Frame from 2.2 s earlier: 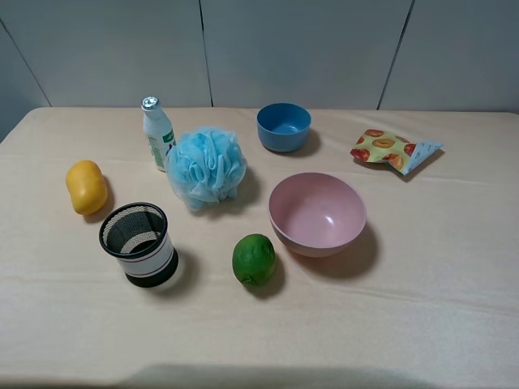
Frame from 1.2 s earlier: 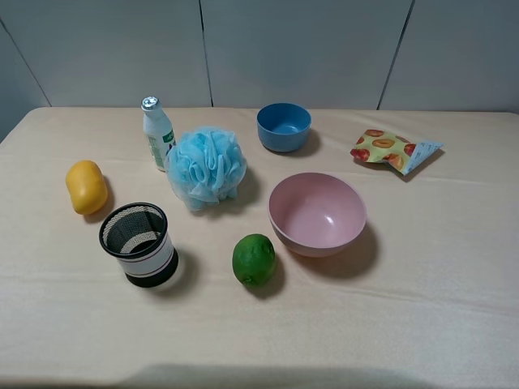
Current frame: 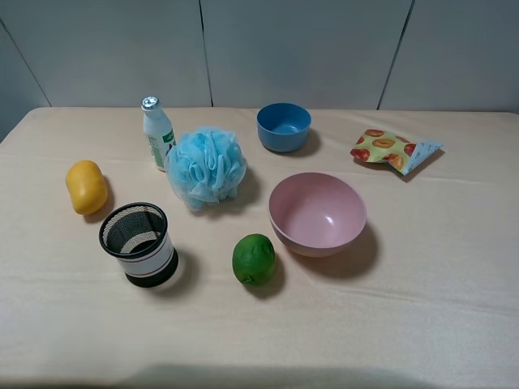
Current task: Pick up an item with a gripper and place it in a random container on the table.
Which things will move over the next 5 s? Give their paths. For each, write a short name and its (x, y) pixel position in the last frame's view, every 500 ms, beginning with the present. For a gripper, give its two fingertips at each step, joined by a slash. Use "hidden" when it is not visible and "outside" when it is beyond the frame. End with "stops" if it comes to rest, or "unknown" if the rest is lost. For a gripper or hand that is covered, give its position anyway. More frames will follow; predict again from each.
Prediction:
black robot gripper: outside outside (0, 83)/(53, 87) (25, 79)/(87, 83) (69, 81)/(130, 87) (96, 100)/(151, 107) (116, 114)/(168, 122) (128, 123)/(170, 131) (138, 131)/(170, 138) (143, 135)/(168, 141) (143, 132)/(168, 138)

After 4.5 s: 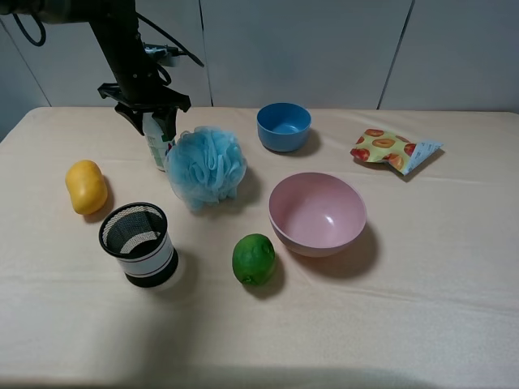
white AD milk bottle: (158, 135) (158, 132) (156, 108) (148, 83) (119, 95) (90, 107) (61, 117) (62, 146) (85, 185) (113, 208) (130, 216)
black robot gripper: (144, 135)/(168, 141) (143, 132)/(168, 137) (140, 108)/(166, 113) (131, 82)/(158, 87) (100, 94)/(131, 100) (69, 106)/(104, 113) (34, 113)/(75, 121) (32, 139)/(76, 149) (59, 176)/(99, 188) (92, 198)/(127, 212) (109, 204)/(141, 218)

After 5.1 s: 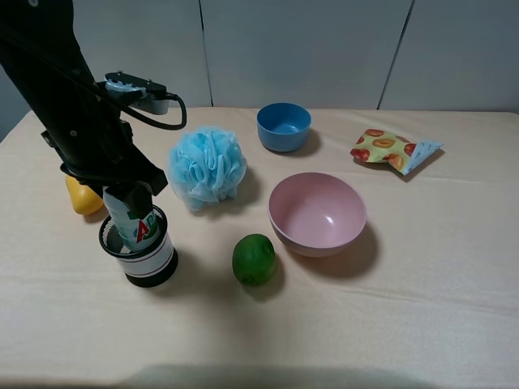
white AD milk bottle: (130, 216) (131, 218) (135, 227) (139, 233) stops
black robot gripper: (109, 204)/(141, 218) (109, 203)/(144, 218) (104, 195)/(155, 221) (99, 189)/(161, 218) (84, 159)/(151, 187) (42, 122)/(119, 152) outside outside outside outside outside

